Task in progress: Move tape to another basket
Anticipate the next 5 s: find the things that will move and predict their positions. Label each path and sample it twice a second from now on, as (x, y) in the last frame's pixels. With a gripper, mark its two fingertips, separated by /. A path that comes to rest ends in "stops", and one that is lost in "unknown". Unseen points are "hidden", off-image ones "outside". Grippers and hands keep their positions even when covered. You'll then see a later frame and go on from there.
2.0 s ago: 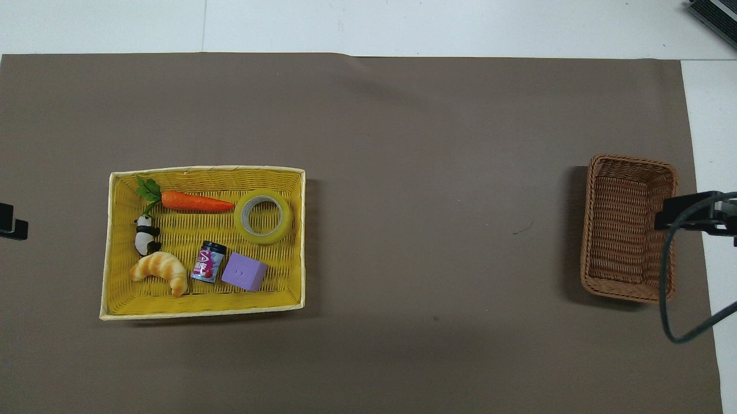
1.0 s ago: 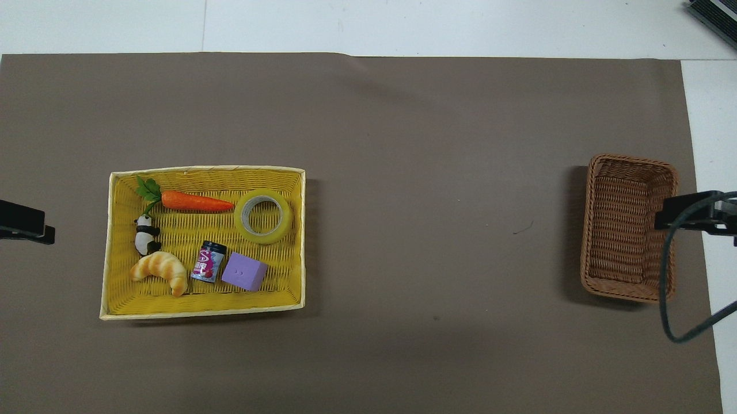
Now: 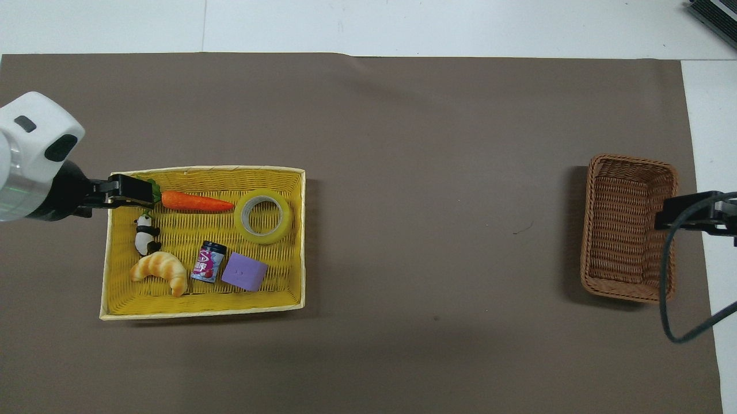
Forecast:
yellow tape roll: (264, 216) (264, 216) (264, 216) (264, 216) (264, 216) (268, 218) (253, 211) (223, 195) (201, 193) stops
robot's left gripper: (147, 200)/(88, 208) (208, 193)/(156, 203) (239, 199)/(194, 208) (257, 206)/(216, 214) (254, 213)/(228, 218) (256, 223)/(246, 225) (241, 217)/(230, 219) (185, 198)/(174, 202) (183, 201)/(172, 206) stops

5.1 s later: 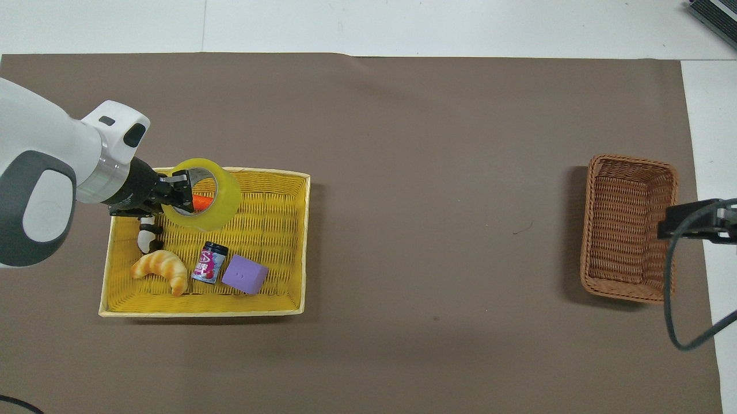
yellow tape roll: (201, 194) (264, 198) (350, 220) (393, 231) (403, 228) (434, 211) (523, 194) (610, 216) (637, 237) (633, 238) (628, 235)
robot's left gripper: (188, 204)/(177, 208) (244, 207)/(233, 212) (340, 225)/(330, 228) (381, 234)/(370, 237) (388, 233)/(378, 236) (402, 216)/(370, 230) (334, 185)/(296, 214) (217, 175)/(170, 187) (118, 192)/(59, 192) (88, 198)/(23, 193) (82, 198)/(17, 194)
robot's right gripper: outside/(663, 228) (625, 226)/(565, 221) (475, 229)/(424, 234) (445, 228)/(398, 232) (435, 222)/(406, 225) (437, 214)/(435, 214) (532, 191)/(532, 191) (624, 208)/(624, 208) (645, 235)/(645, 235) (639, 233)/(637, 233) (649, 219)/(628, 223)

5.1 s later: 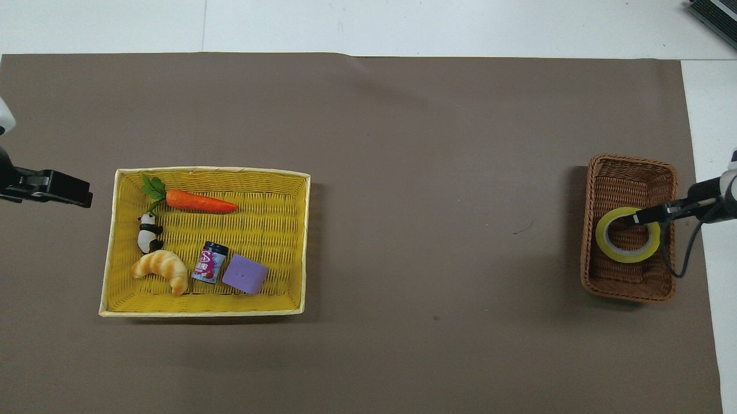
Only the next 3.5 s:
robot's right gripper: (650, 214)/(627, 218) (656, 166)/(613, 169) (658, 158)/(601, 155) outside/(673, 193) outside/(672, 222) outside/(674, 227) outside/(677, 229) outside/(682, 230)

